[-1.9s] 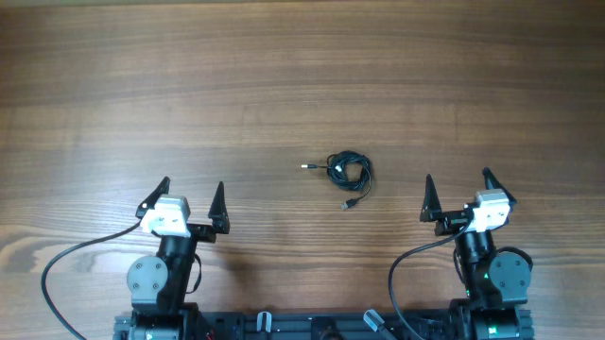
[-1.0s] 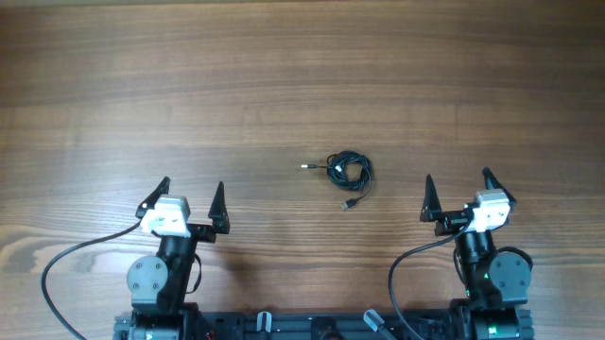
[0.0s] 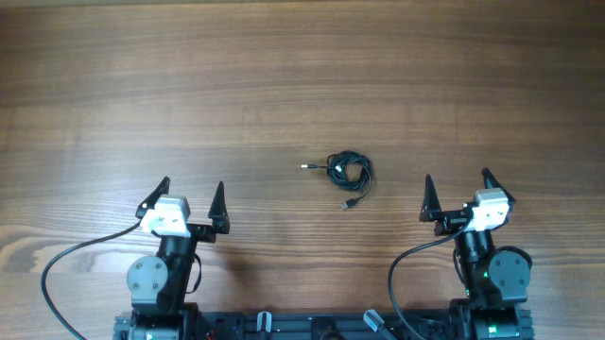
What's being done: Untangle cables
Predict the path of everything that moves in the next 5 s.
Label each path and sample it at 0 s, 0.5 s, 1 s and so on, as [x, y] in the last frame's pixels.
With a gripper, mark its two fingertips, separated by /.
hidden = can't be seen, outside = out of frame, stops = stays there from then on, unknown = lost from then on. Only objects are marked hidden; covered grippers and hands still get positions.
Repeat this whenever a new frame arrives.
coiled black cable bundle: [348, 172] [348, 172] [348, 172] [348, 172] [352, 171] [307, 164] [283, 161] [284, 160] [277, 156] [293, 158] [311, 165]
robot's left gripper: [169, 178]/[219, 182] [171, 173]/[217, 178] [227, 126]/[272, 127] [328, 134]/[351, 144] [344, 159]/[344, 159] [254, 151]/[286, 142] [251, 175]/[282, 152] [253, 164]/[266, 151] [260, 167]/[260, 166] [275, 151]/[275, 151] [299, 155]/[299, 155]
robot's right gripper: [429, 176]/[482, 170] [429, 176]/[482, 170] [429, 176]/[481, 170] [429, 176]/[482, 170] [429, 176]/[482, 170] [429, 176]/[482, 170] [429, 176]/[482, 170] [429, 176]/[482, 170] [429, 176]/[482, 170] [420, 178]/[474, 165] [379, 194]/[396, 160]

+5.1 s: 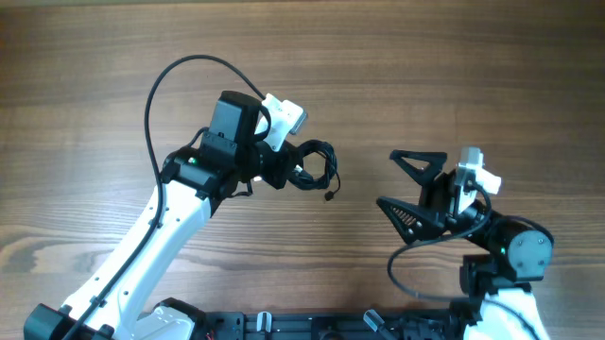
coiled black cable bundle: [313, 166] [306, 131] [312, 178] [331, 185] [333, 175] [336, 165] stops
robot's left gripper: [300, 153]/[300, 153] [288, 133]/[288, 133] [296, 162]/[296, 162] [316, 164]/[328, 176] [289, 159]/[316, 157] [281, 161]/[293, 141] [299, 133]/[300, 133] [327, 156]/[327, 156] [296, 140]/[318, 135] [318, 141]/[318, 141] [325, 150]/[325, 150]
robot's right gripper: [380, 197]/[392, 154] [356, 169]/[356, 168] [344, 180]/[352, 173] [340, 180]/[340, 180] [353, 154]/[354, 155] [350, 158]/[351, 158] stops

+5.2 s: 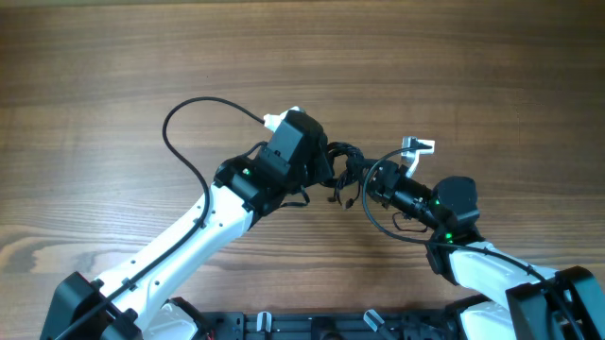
coiled black cable bundle: [339, 167] [342, 170] [342, 167] [342, 178] [332, 162] [315, 158] [299, 160] [286, 147] [272, 135] [273, 139] [278, 146]
robot's left gripper: [325, 159]/[325, 159] [331, 175]/[331, 175] [344, 171]/[345, 171] [287, 160]/[308, 161] [301, 158]/[325, 169] [288, 147]/[299, 154] [280, 149]/[304, 164] [302, 161]/[302, 162] [260, 138]/[262, 137] [275, 144]/[277, 143] [263, 138]/[265, 138]
robot's right gripper: [349, 161]/[349, 162] [348, 160]/[348, 161] [350, 156]/[350, 157] [355, 172]/[354, 172] [342, 147]/[342, 147] [314, 155]/[314, 155] [314, 159]/[314, 159] [314, 158]/[314, 157] [294, 158]/[313, 158] [311, 149]/[343, 161] [317, 189]/[331, 160]

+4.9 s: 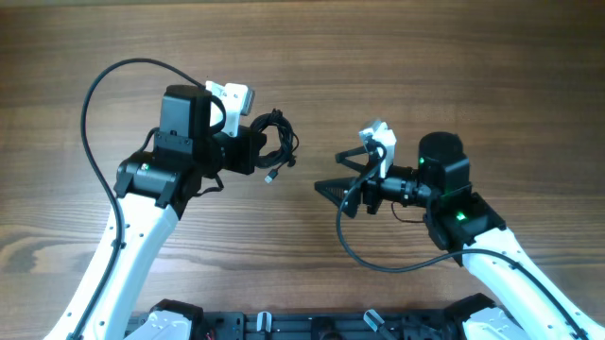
coiled black cable bundle: [273, 142] [292, 158] [295, 157] [296, 154] [298, 152] [299, 153] [300, 168] [311, 168] [305, 155] [307, 152] [315, 151]
robot's left gripper: [260, 137]/[262, 137] [285, 151]/[286, 152] [282, 149]/[283, 150] [285, 141]/[287, 142] [288, 143]/[289, 144] [296, 147]/[296, 148] [293, 141]/[299, 149] [296, 162]/[302, 170] [296, 158]/[296, 159] [303, 154]/[304, 154] [316, 156]/[317, 156]
robot's right gripper: [317, 185]/[336, 158] [310, 192]/[319, 162] [298, 186]/[299, 184] [285, 183]/[286, 181] [347, 148]/[351, 139] [313, 150]/[316, 142] [314, 163]/[315, 163] [325, 161]/[325, 160] [350, 141]/[352, 131] [308, 136]/[313, 135] [312, 129]/[312, 129]

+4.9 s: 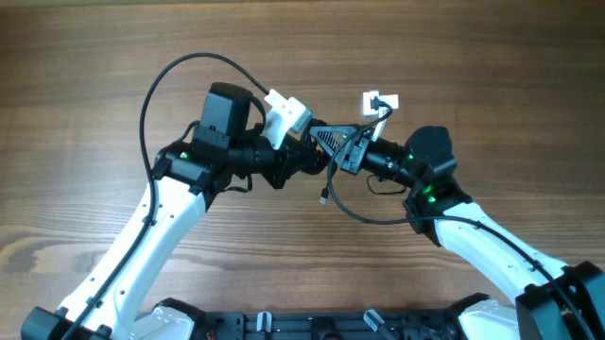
coiled black cable bundle: [313, 150] [328, 153] [282, 143] [315, 169] [314, 174] [317, 141] [319, 134] [336, 134] [336, 136] [335, 143] [333, 151]
robot's left gripper: [316, 156]/[316, 156] [318, 150]/[318, 150] [274, 146]/[275, 146] [304, 166]/[304, 167] [306, 169]/[306, 169] [307, 141]/[307, 141] [308, 131]/[309, 131] [328, 139]/[328, 139] [339, 146]/[339, 147] [324, 153]/[324, 153] [334, 146]/[334, 146]
robot's right gripper: [312, 129]/[312, 129] [335, 137]/[335, 137] [340, 139]/[341, 133] [338, 150]/[341, 138] [326, 181]/[322, 160] [333, 186]/[327, 157] [324, 175]/[323, 173] [343, 134]/[343, 133] [332, 129]/[333, 128] [374, 146]/[377, 129] [362, 136]/[363, 125]

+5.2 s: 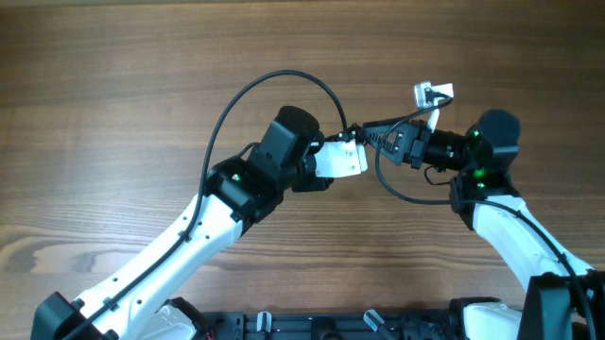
coiled black cable bundle: [333, 155] [330, 161] [351, 162] [344, 158] [331, 157] [330, 165] [315, 150] [308, 142] [309, 126] [297, 117] [275, 116]
robot's left gripper: [334, 146]/[334, 146] [331, 151]/[331, 151] [352, 168]/[352, 168] [353, 205]/[353, 206] [319, 164]/[319, 164] [321, 174]/[321, 174] [300, 152]/[300, 152] [299, 152]/[299, 153] [294, 125]/[294, 125] [310, 133]/[310, 134] [267, 118]/[267, 118]
robot's right gripper: [362, 132]/[364, 127] [353, 138]/[353, 138] [382, 121]/[382, 121] [413, 108]/[416, 117] [379, 141]/[385, 128] [361, 157]/[358, 119] [361, 173]/[356, 142] [321, 168]/[320, 159] [329, 172]/[329, 171] [311, 181]/[308, 166] [316, 111]/[330, 96]

